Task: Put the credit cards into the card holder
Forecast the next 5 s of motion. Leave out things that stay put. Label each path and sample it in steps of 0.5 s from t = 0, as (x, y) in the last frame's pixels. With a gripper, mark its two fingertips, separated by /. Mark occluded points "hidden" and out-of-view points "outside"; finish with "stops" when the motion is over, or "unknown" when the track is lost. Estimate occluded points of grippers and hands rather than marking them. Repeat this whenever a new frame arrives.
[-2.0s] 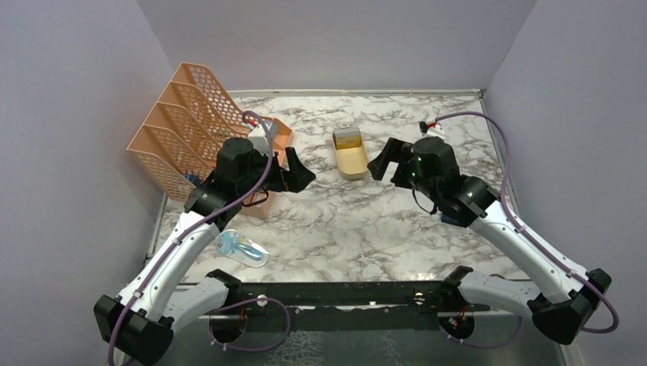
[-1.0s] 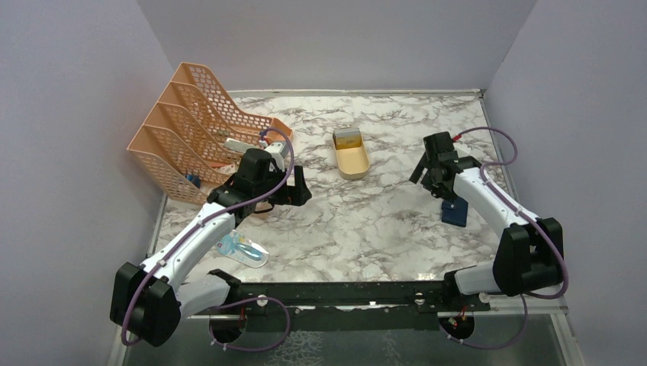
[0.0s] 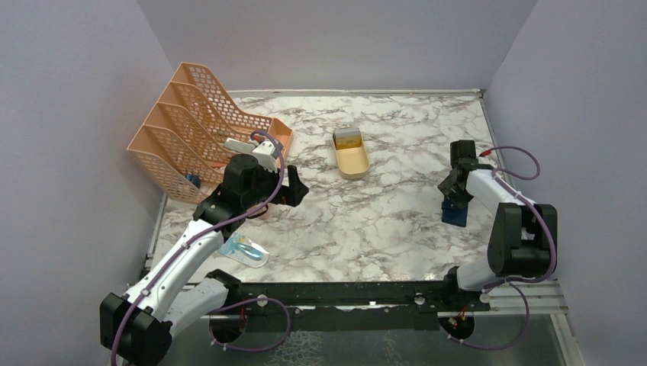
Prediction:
dark blue card holder: (455, 211) (450, 210) (420, 214) (375, 221) (371, 220) (371, 221) (363, 226) (360, 227) (356, 220) stops
robot's left gripper: (282, 181)/(307, 188) (281, 181)/(307, 188) (280, 181)/(306, 187) (279, 181)/(305, 188) (288, 187)/(311, 193) (309, 196)/(330, 202) (321, 203)/(340, 208) (322, 205)/(340, 208) (333, 211)/(347, 212) (346, 218)/(358, 219) (349, 220)/(357, 221)
robot's right gripper: (448, 194)/(458, 203) (443, 198)/(450, 204) (413, 203)/(420, 209) (364, 211)/(371, 215) (365, 211)/(374, 212) (377, 210)/(384, 210) (367, 216)/(374, 216) (366, 218)/(367, 218) (363, 211)/(364, 211) stops

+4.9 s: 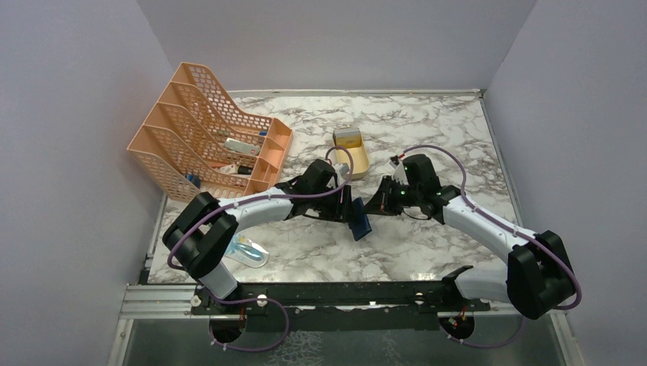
robot's left gripper: (347, 221)/(357, 222) (353, 220)/(355, 220) (350, 220)/(350, 220) (339, 221)/(339, 221) (342, 215)/(342, 215) (347, 211)/(347, 211) (341, 214)/(341, 214) (336, 219)/(336, 219) (331, 220)/(331, 220) (325, 218)/(325, 218) (326, 216)/(326, 216)
robot's right gripper: (362, 210)/(363, 210) (362, 211)/(363, 211) (363, 213)/(364, 213) (368, 217)/(370, 217) (362, 216)/(375, 218) (349, 219)/(363, 221) (358, 218)/(370, 219) (365, 215)/(373, 216) (374, 211)/(379, 211) (381, 222)/(388, 223) (370, 204)/(379, 205)

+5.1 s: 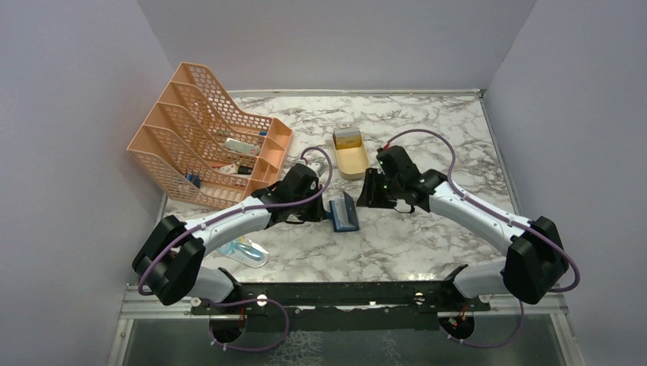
robot's right gripper: (358, 204)/(369, 205) (344, 210)/(362, 211) (342, 215)/(360, 215) (342, 216)/(357, 216) (346, 218)/(359, 218) (344, 218)/(361, 218) (343, 218)/(361, 218) (342, 219)/(361, 219) (342, 219)/(360, 219) (346, 219)/(355, 219) (347, 226)/(354, 226)

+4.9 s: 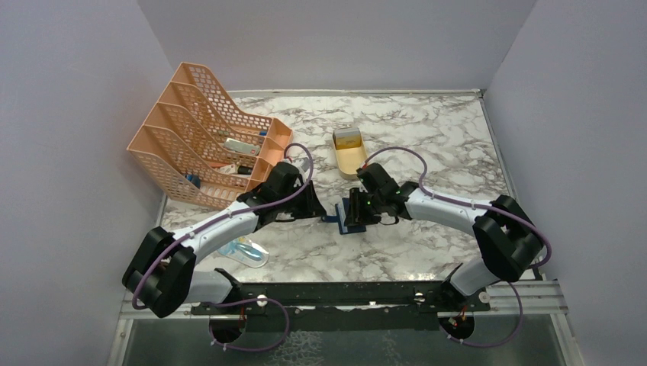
robot's right gripper: (346, 223)/(354, 223) (352, 223)/(356, 223) (350, 218)/(351, 218) (351, 222)/(352, 222) (352, 223)/(354, 223) (357, 224)/(361, 224) (356, 203)/(367, 204) (338, 212)/(351, 211) (339, 220)/(350, 219) (340, 221)/(350, 221) (343, 220)/(356, 218)

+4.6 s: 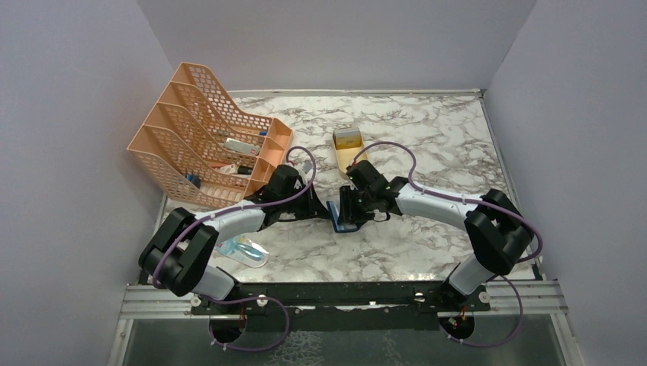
robot's right gripper: (340, 221)/(351, 220) (344, 219)/(357, 218) (347, 217)/(363, 216) (351, 210)/(370, 208) (349, 210)/(368, 207) (343, 214)/(365, 210) (342, 204)/(363, 200) (338, 211)/(351, 208) (340, 219)/(352, 216) stops

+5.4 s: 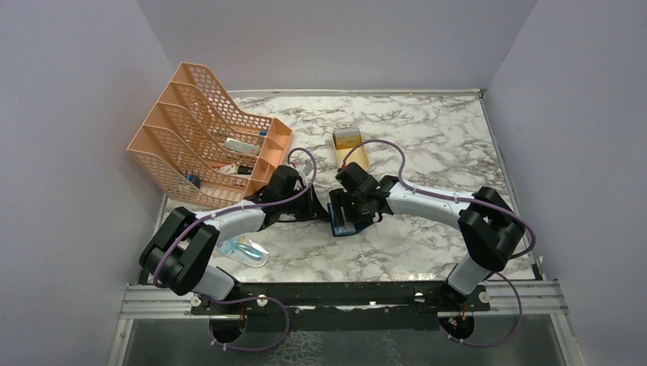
robot's left gripper: (329, 216)/(329, 216) (329, 216)/(329, 216) (329, 216)/(329, 216) (328, 217)/(328, 217) (326, 217)/(328, 217) (323, 208)/(334, 205) (328, 198)/(339, 195) (333, 207)/(345, 204) (328, 214)/(340, 212) stops
robot's right gripper: (336, 224)/(355, 219) (338, 225)/(355, 221) (348, 221)/(366, 217) (358, 217)/(375, 213) (366, 218)/(372, 217) (365, 225)/(368, 224) (361, 225)/(362, 225) stops

